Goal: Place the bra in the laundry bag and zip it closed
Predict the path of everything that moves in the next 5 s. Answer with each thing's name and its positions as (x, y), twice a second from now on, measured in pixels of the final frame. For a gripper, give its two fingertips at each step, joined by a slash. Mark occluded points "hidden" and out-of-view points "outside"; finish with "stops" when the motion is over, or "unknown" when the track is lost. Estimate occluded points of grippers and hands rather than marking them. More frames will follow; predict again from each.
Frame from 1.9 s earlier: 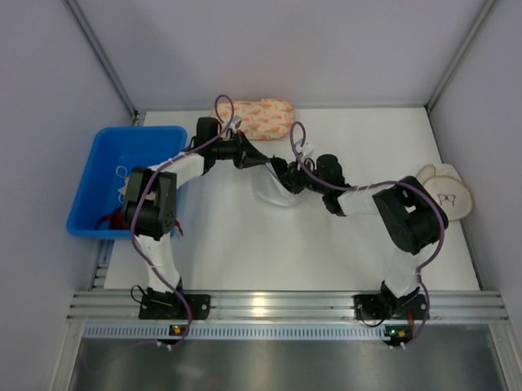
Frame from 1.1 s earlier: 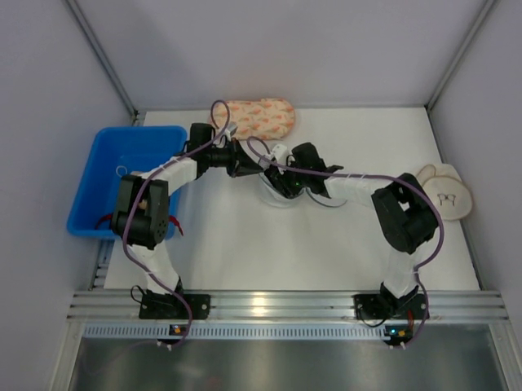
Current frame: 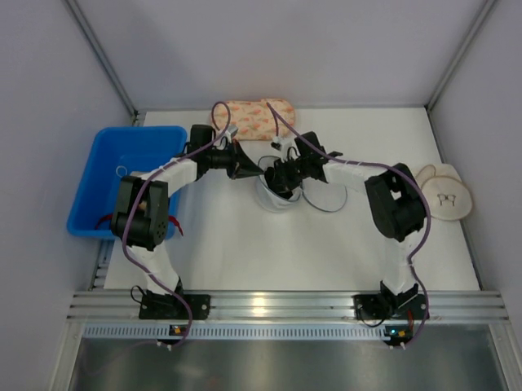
white mesh laundry bag: (298, 186) (297, 187) (297, 187) (297, 187) (297, 187) (293, 183) (288, 183) (283, 184) (277, 186) (271, 184) (266, 176)
black bra: (278, 184) (277, 183) (277, 185) (277, 186) (277, 186) (276, 183) (275, 182) (273, 183) (271, 185) (267, 184) (260, 180)
robot's left gripper: (263, 172)/(263, 172) (263, 172)/(263, 172) (261, 179)/(261, 179) (261, 182)/(261, 182) (260, 182)/(260, 182) (244, 167)/(256, 165) (287, 152)/(302, 163) (306, 171)/(322, 183) (300, 166)/(315, 174) (300, 180)/(300, 180) (274, 161)/(274, 161)
robot's right gripper: (270, 191)/(270, 191) (270, 190)/(276, 187) (332, 164)/(341, 163) (344, 194)/(351, 196) (342, 191)/(342, 191) (346, 164)/(346, 164) (326, 165)/(326, 165) (314, 167)/(314, 167) (311, 166)/(311, 166) (305, 158)/(308, 161) (317, 148)/(326, 154)

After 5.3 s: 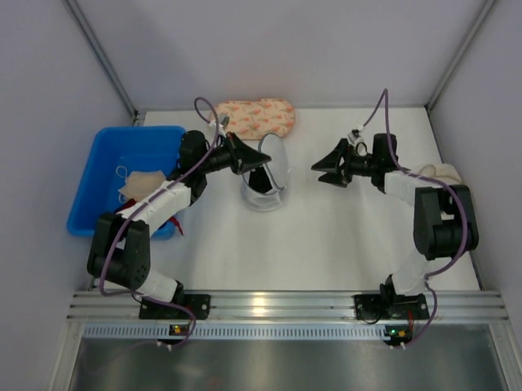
white mesh laundry bag: (266, 173) (268, 176) (270, 178) (270, 181) (271, 184) stops
robot's left gripper: (270, 158)/(270, 158) (263, 159)/(263, 159) (258, 161)/(258, 161) (255, 160)/(255, 159) (235, 134)/(250, 143) (307, 193)/(302, 210) (302, 192)/(295, 208) (301, 190)/(293, 205) (296, 196)/(287, 209) stops
robot's right gripper: (312, 168)/(318, 178) (293, 168)/(293, 181) (285, 175)/(285, 182) (285, 178)/(285, 178) (286, 180)/(286, 180) (285, 181)/(285, 181) (284, 185)/(284, 185) (283, 184)/(283, 184) (283, 186)/(283, 186) stops

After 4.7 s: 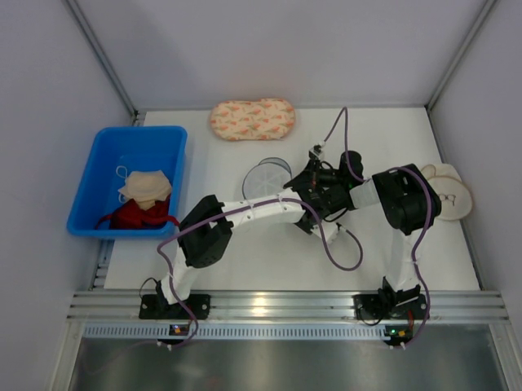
robot's left gripper: (295, 196)/(287, 208) (291, 198)/(289, 200) (289, 201)/(289, 201) (284, 220)/(284, 220) (293, 219)/(293, 219) (307, 212)/(297, 227) (273, 195)/(272, 218) (277, 206)/(274, 226) (287, 209)/(282, 224) (289, 208)/(283, 219) (287, 205)/(283, 213)
robot's right gripper: (283, 188)/(283, 188) (283, 190)/(283, 190) (283, 187)/(283, 187) (282, 187)/(282, 187) (289, 179)/(291, 181) (296, 189)/(302, 197) (288, 192)/(294, 201) (283, 194)/(286, 197) (283, 194)/(283, 195) (281, 197)/(281, 197) (280, 198)/(281, 199)

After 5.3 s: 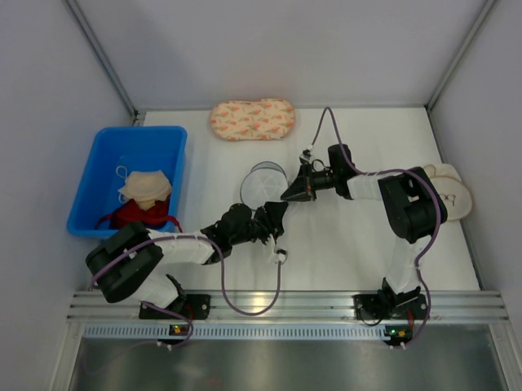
white mesh laundry bag: (265, 187) (265, 188) (265, 188) (264, 188) (264, 188) (265, 189) (264, 195) (264, 198) (266, 200) (272, 204) (268, 210)
robot's left gripper: (288, 204)/(284, 211) (289, 204)/(284, 212) (288, 210)/(282, 219) (290, 207)/(284, 216) (289, 205)/(285, 212) (285, 209)/(285, 210) (276, 222)/(276, 222) (283, 219)/(283, 219) (294, 209)/(294, 209) (287, 218)/(287, 218) (285, 225)/(285, 225)
robot's right gripper: (280, 199)/(281, 199) (280, 199)/(280, 199) (280, 199)/(280, 199) (279, 199)/(279, 200) (279, 200)/(279, 200) (279, 200)/(280, 201) (279, 194)/(279, 194) (283, 189)/(289, 192) (283, 200)/(287, 202) (283, 197)/(283, 197) (278, 181)/(286, 185)

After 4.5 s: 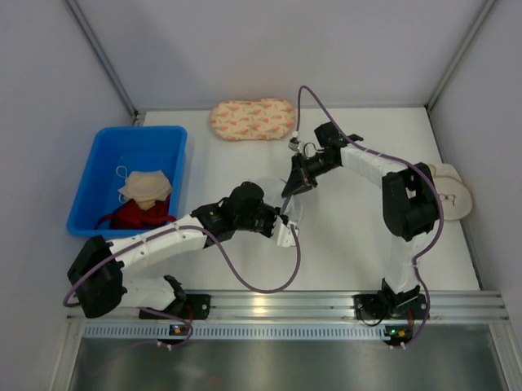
white mesh laundry bag: (273, 204) (268, 210) (268, 216) (267, 214) (268, 212) (274, 211) (274, 210) (274, 207) (277, 207) (277, 212) (280, 208)
robot's left gripper: (287, 219)/(287, 219) (286, 224)/(286, 224) (296, 214)/(296, 214) (295, 220)/(295, 220) (291, 236)/(291, 236) (299, 218)/(299, 218) (298, 220)/(298, 220) (294, 223)/(294, 223) (307, 211)/(307, 211) (303, 214)/(303, 214) (298, 215)/(298, 215)
robot's right gripper: (283, 196)/(283, 196) (279, 180)/(287, 184) (284, 193)/(290, 196) (279, 200)/(279, 200) (278, 184)/(284, 187) (291, 189)/(298, 195) (286, 200)/(286, 200) (283, 186)/(285, 187) (298, 185)/(304, 189) (290, 201)/(290, 201) (289, 184)/(294, 187)

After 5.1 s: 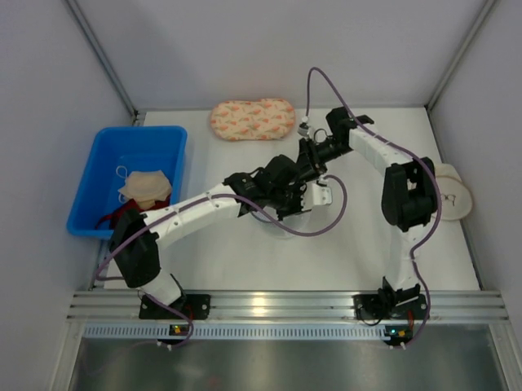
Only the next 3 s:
white mesh laundry bag: (281, 208) (283, 206) (283, 208) (292, 187) (319, 135) (322, 115) (323, 116)
robot's left gripper: (302, 212)/(302, 212) (310, 203)/(310, 203) (303, 212)/(303, 212) (296, 199)/(299, 227) (260, 156)/(277, 174) (235, 150)/(255, 159) (223, 155)/(244, 160)
robot's right gripper: (291, 181)/(296, 184) (300, 190)/(304, 193) (297, 195)/(297, 195) (306, 174)/(306, 174) (336, 139)/(336, 139) (333, 117)/(342, 127) (350, 119)/(372, 115)

